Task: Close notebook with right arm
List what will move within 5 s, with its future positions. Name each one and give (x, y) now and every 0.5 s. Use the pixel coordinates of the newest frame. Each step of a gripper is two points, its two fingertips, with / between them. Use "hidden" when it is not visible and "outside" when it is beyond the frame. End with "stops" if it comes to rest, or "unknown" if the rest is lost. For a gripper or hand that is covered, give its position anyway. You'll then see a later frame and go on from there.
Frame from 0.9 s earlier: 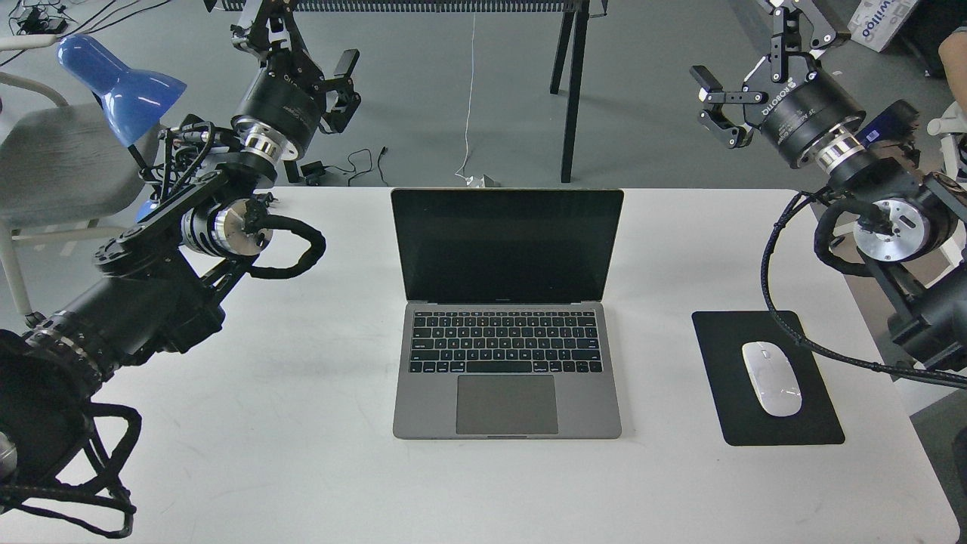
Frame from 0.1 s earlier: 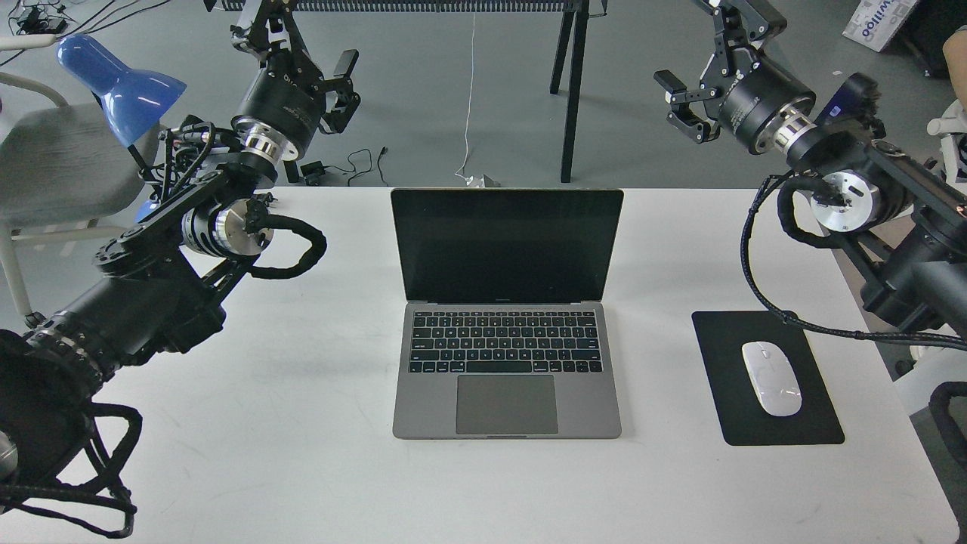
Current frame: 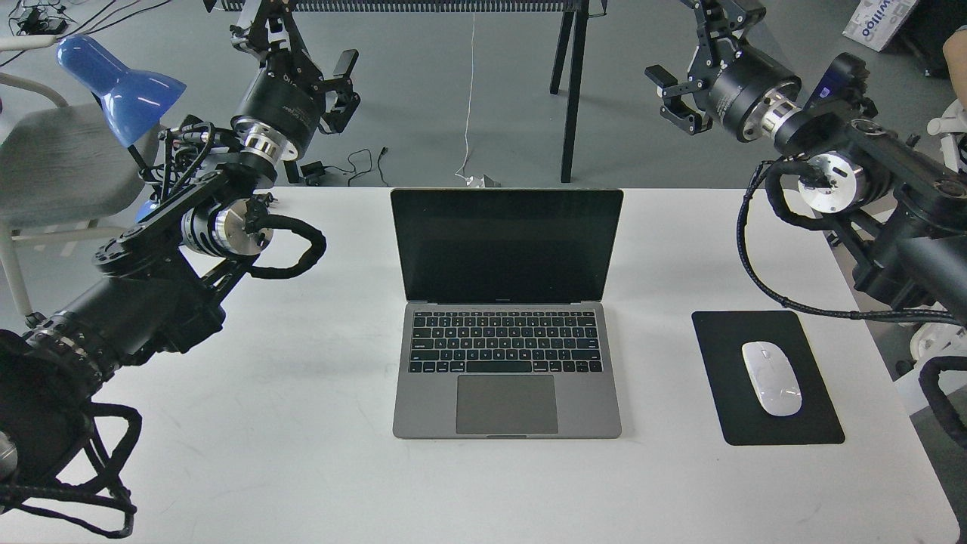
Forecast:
grey laptop: (506, 313) (506, 313) (506, 313) (506, 313) (506, 313) (507, 327) (508, 339) (508, 352) (508, 367) stops
robot's right gripper: outside/(650, 63) (586, 22)/(599, 85) (570, 85)/(604, 128) (558, 122)/(596, 160) (545, 134)/(584, 172) (476, 188)/(521, 218) (475, 221)/(522, 245) (478, 251)/(528, 267) (491, 299)/(542, 307) (504, 352)/(554, 358) (505, 402)/(556, 404)

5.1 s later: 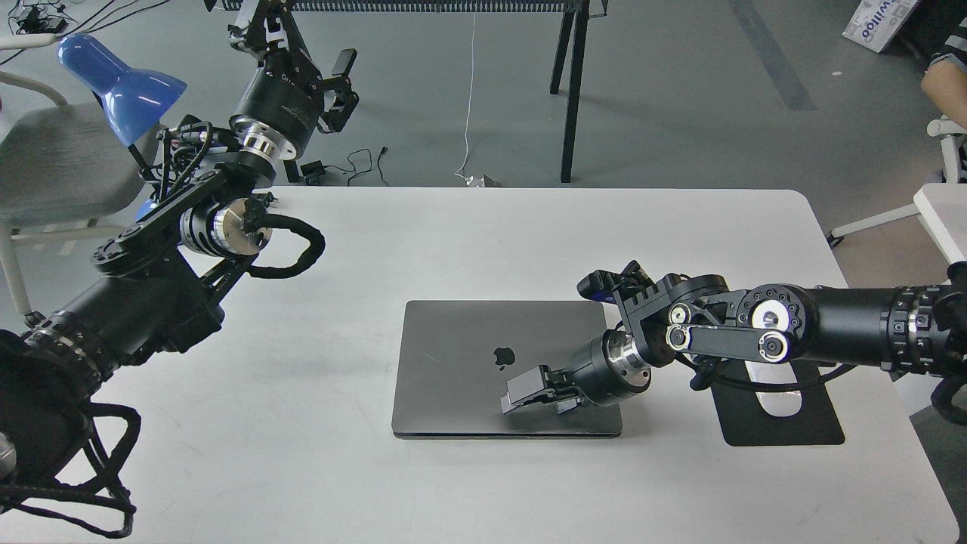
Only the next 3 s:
robot's right gripper: (507, 408)/(557, 410) (510, 401)/(560, 405) (498, 171)/(543, 198) outside/(620, 32) (701, 14)/(651, 82) outside/(642, 69) outside/(626, 67)

